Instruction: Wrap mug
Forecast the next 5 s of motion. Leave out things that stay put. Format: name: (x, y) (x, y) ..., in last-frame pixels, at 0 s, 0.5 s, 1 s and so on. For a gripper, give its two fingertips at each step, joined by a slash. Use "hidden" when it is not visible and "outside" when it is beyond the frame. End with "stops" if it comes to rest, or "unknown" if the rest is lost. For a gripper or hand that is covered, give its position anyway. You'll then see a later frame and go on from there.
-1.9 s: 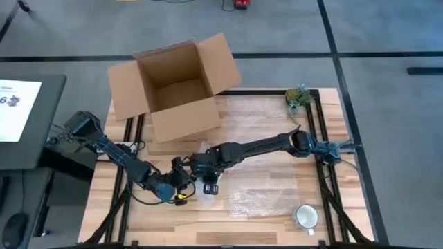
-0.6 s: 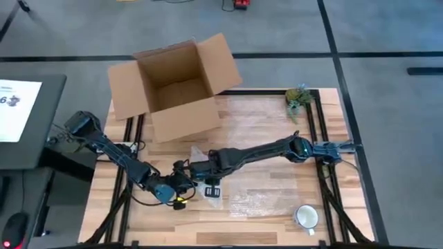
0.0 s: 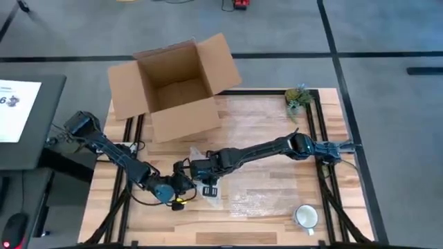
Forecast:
bubble-wrapped mug: (206, 178) (206, 182) (208, 184) (209, 186) stops
left gripper: (197, 180)/(197, 184) (196, 174)/(197, 177) (198, 175)/(198, 179) (195, 178)/(195, 181) (189, 181)/(189, 184) (182, 184)/(182, 186) (175, 186)/(175, 188) (175, 189)/(174, 191) (176, 193)/(175, 195) (176, 197)/(175, 199) (176, 201)/(175, 203)
right gripper: (201, 167)/(201, 177) (205, 169)/(207, 188) (203, 170)/(205, 187) (205, 172)/(208, 190) (208, 175)/(213, 196) (211, 179)/(219, 201) (213, 183)/(225, 205) (211, 186)/(223, 206) (209, 187)/(219, 205) (210, 190)/(220, 206) (212, 192)/(221, 207)

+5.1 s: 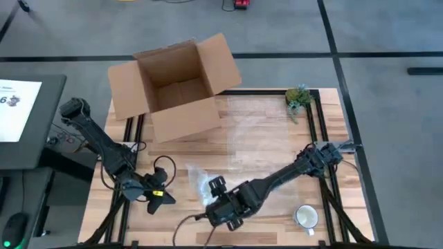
cardboard box: (177, 89) (177, 89) (177, 89) (177, 89) (177, 89) (178, 88) (179, 86) (181, 84) (184, 94) (194, 123) (198, 153)
bubble-wrapped mug: (208, 188) (207, 188) (212, 184) (220, 184) (224, 186) (224, 188) (224, 189) (224, 192) (226, 195) (230, 182) (236, 163)
left gripper: (176, 201)/(175, 203) (177, 202)/(176, 204) (178, 190)/(177, 192) (177, 140)/(177, 145) (186, 105)/(186, 110) (188, 98)/(187, 105) (185, 93)/(185, 101) (187, 93)/(187, 100) (194, 107)/(194, 111) (194, 141)/(194, 145) (190, 174)/(188, 179)
right gripper: (212, 192)/(221, 207) (206, 186)/(219, 201) (210, 187)/(218, 197) (218, 191)/(221, 197) (221, 193)/(224, 198) (221, 195)/(224, 200) (221, 196)/(224, 202) (222, 199)/(225, 204) (225, 200)/(228, 206) (234, 187)/(234, 195) (243, 172)/(241, 180)

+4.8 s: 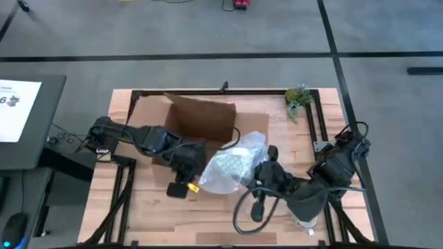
cardboard box: (201, 143) (194, 168) (193, 169) (197, 157) (204, 169) (204, 172) (208, 178) (212, 176) (216, 175) (220, 174) (222, 173)
bubble-wrapped mug: (234, 164) (238, 161) (218, 172) (213, 165) (226, 180) (228, 184) (226, 185) (208, 165) stops
bubble wrap sheet: (262, 156) (262, 156) (262, 156) (262, 156) (269, 154) (269, 154) (271, 154) (272, 154) (274, 153) (277, 152) (278, 152)
left gripper: (192, 168)/(191, 172) (186, 183)/(183, 189) (190, 150)/(188, 158) (208, 129)/(206, 134) (205, 111)/(202, 115) (198, 101)/(195, 105) (188, 102)/(190, 109) (164, 140)/(165, 148) (166, 155)/(167, 163) (167, 171)/(169, 179) (170, 181)/(172, 189)
right gripper: (241, 173)/(239, 181) (245, 171)/(242, 178) (226, 175)/(224, 183) (213, 169)/(212, 176) (225, 183)/(225, 190) (226, 187)/(226, 194) (226, 187)/(225, 194) (208, 165)/(208, 172) (207, 164)/(207, 171) stops

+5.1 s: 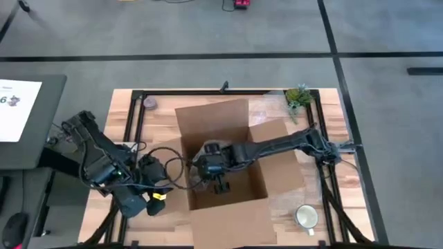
cardboard box: (222, 173) (221, 172) (218, 170) (218, 170) (218, 170) (217, 169) (216, 169) (215, 169) (213, 166) (204, 150) (194, 130)
bubble-wrapped mug: (208, 163) (206, 164) (200, 163) (200, 163) (200, 163) (199, 163) (199, 163) (199, 163) (198, 161) (192, 151) (185, 137)
left gripper: (171, 181)/(173, 189) (173, 178)/(176, 189) (173, 177)/(176, 189) (173, 177)/(176, 189) (173, 177)/(176, 189) (173, 177)/(176, 189) (173, 174)/(176, 185) (170, 160)/(175, 170) (168, 153)/(173, 164) (168, 168)/(171, 181) (171, 178)/(172, 192)
right gripper: (204, 164)/(206, 171) (203, 164)/(205, 171) (196, 160)/(198, 167) (196, 159)/(197, 167) (195, 158)/(197, 168) (195, 157)/(197, 169) (199, 157)/(201, 174) (213, 165)/(217, 185) (219, 185)/(230, 211) (203, 180)/(208, 192) (190, 163)/(191, 167)

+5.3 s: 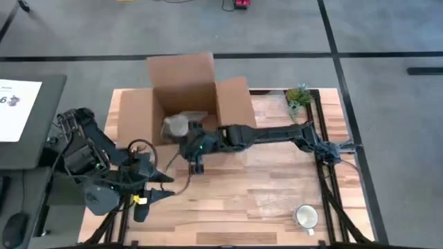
bubble wrap sheet: (274, 152) (274, 152) (274, 152) (274, 152) (270, 151) (268, 154) (256, 159) (253, 160) stops
left gripper: (174, 180)/(176, 193) (176, 181)/(178, 194) (195, 177)/(197, 190) (196, 176)/(198, 188) (197, 175)/(199, 186) (199, 174)/(202, 185) (194, 184)/(194, 197) (191, 190)/(188, 203) (194, 187)/(191, 201) (196, 185)/(194, 199) (198, 185)/(195, 199)
right gripper: (183, 142)/(184, 147) (190, 120)/(190, 131) (247, 169)/(250, 175) (251, 179)/(253, 183) (249, 185)/(251, 187) (254, 191)/(257, 194) (245, 199)/(247, 202) (266, 220)/(271, 225) (294, 220)/(299, 224) (284, 207)/(288, 211) (265, 192)/(268, 196)

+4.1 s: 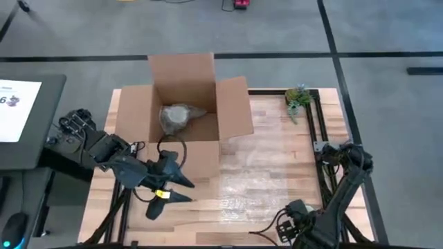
bubble wrap sheet: (253, 160) (253, 160) (253, 160) (253, 160) (257, 170) (263, 183) stops
white mug: (306, 218) hidden hidden hidden hidden hidden hidden hidden hidden (269, 185) (269, 185)
left gripper: (195, 186)/(192, 200) (196, 185)/(194, 199) (198, 185)/(195, 198) (199, 185)/(196, 198) (199, 185)/(196, 198) (198, 183)/(196, 197) (198, 182)/(196, 195) (199, 181)/(197, 194) (200, 179)/(198, 192) (202, 174)/(201, 187) (205, 156)/(208, 167)
right gripper: (299, 219)/(304, 223) (280, 204)/(284, 208) (261, 189)/(264, 194) (243, 174)/(245, 178) (246, 183)/(249, 187) (256, 194)/(259, 198) (260, 189)/(263, 193) (262, 181)/(265, 185) (268, 144)/(271, 148) (271, 109)/(274, 112) (263, 106)/(266, 109)

